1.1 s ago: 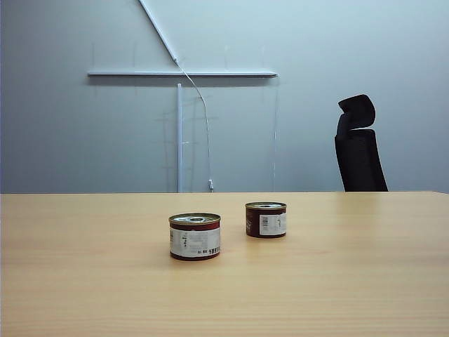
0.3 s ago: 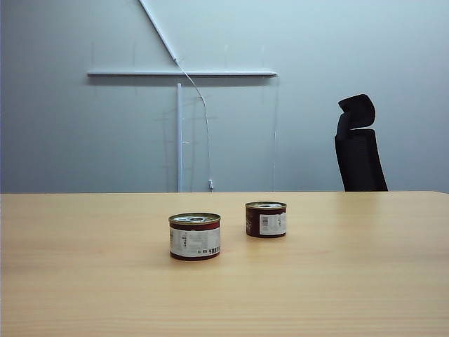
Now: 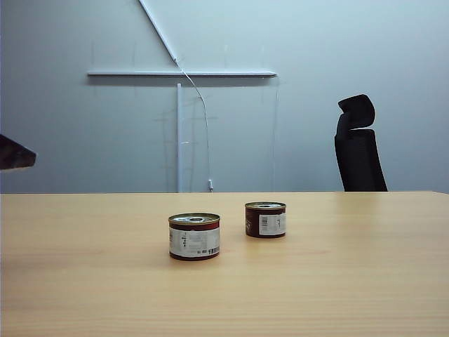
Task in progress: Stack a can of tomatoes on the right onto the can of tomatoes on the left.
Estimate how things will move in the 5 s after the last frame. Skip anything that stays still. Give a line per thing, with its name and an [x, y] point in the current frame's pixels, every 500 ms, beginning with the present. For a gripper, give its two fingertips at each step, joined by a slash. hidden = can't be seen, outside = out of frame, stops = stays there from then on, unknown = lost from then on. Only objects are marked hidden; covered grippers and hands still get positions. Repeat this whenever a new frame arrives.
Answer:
dark red tomato can with small barcode label: [266, 220] [266, 220] [264, 220] [255, 215] [229, 195] [203, 175] [195, 188] [195, 198] [196, 202] stops
robot's left gripper: [35, 160]/[35, 160] [35, 161]/[35, 161] [34, 161]/[34, 161] [34, 161]/[34, 161] [34, 161]/[34, 161] [33, 146]/[33, 146] [33, 145]/[33, 145] [33, 145]/[33, 145] [33, 145]/[33, 145] outside outside
robot's right gripper: outside [316, 144]/[348, 151] [255, 218]/[281, 209] [248, 226]/[274, 214] [247, 203]/[267, 204] [202, 161]/[220, 174] [182, 188]/[204, 196] [186, 194]/[207, 198] [177, 161]/[212, 171] outside outside

